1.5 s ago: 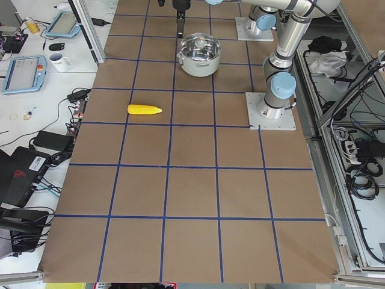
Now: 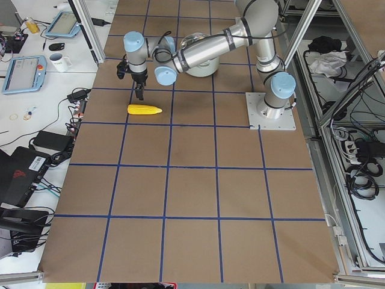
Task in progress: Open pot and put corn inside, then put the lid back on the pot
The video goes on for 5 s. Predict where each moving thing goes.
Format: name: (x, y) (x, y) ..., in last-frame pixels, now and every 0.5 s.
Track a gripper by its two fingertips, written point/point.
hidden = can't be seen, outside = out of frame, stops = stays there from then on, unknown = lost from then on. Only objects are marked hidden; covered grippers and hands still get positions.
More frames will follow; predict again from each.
yellow corn cob: (144, 110) (144, 109) (144, 108) (144, 106) (144, 102) (147, 89) (154, 63) (164, 48) (178, 46) (192, 44) (198, 46)
robot's left gripper: (142, 99)/(145, 86) (142, 110)/(143, 98) (144, 113)/(144, 101) (144, 112)/(144, 105) (142, 108)/(142, 103) (146, 99)/(146, 95) (149, 75)/(150, 71) (167, 44)/(166, 40) (185, 46)/(184, 42) (195, 49)/(194, 45) (199, 47)/(198, 43)
robot's right gripper: outside (195, 36)/(196, 26) (199, 47)/(200, 36) (199, 46)/(200, 36) (200, 44)/(200, 39) (199, 38)/(199, 33) (196, 8)/(197, 3) outside outside stops

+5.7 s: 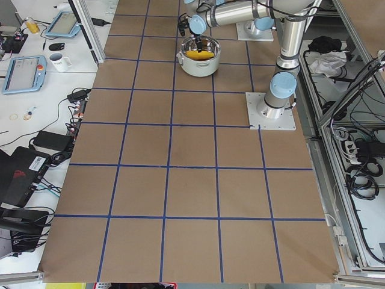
glass pot lid: hidden hidden hidden hidden (195, 39) (198, 45) stops
robot's left gripper: (200, 51)/(198, 45) (200, 47)/(197, 36) (179, 37)/(177, 25) (170, 36)/(168, 24) stops
robot's right gripper: outside outside outside (194, 12)/(194, 7) (194, 37)/(196, 32) (197, 43)/(198, 38) stops

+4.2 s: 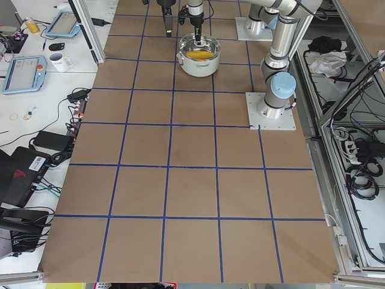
robot's right gripper: (199, 44)/(200, 39) (199, 44)/(200, 39) (199, 43)/(200, 38) (199, 44)/(200, 38) (200, 45)/(201, 39) (200, 45)/(201, 39) (200, 45)/(201, 39) (197, 38)/(197, 28) (187, 2)/outside outside outside

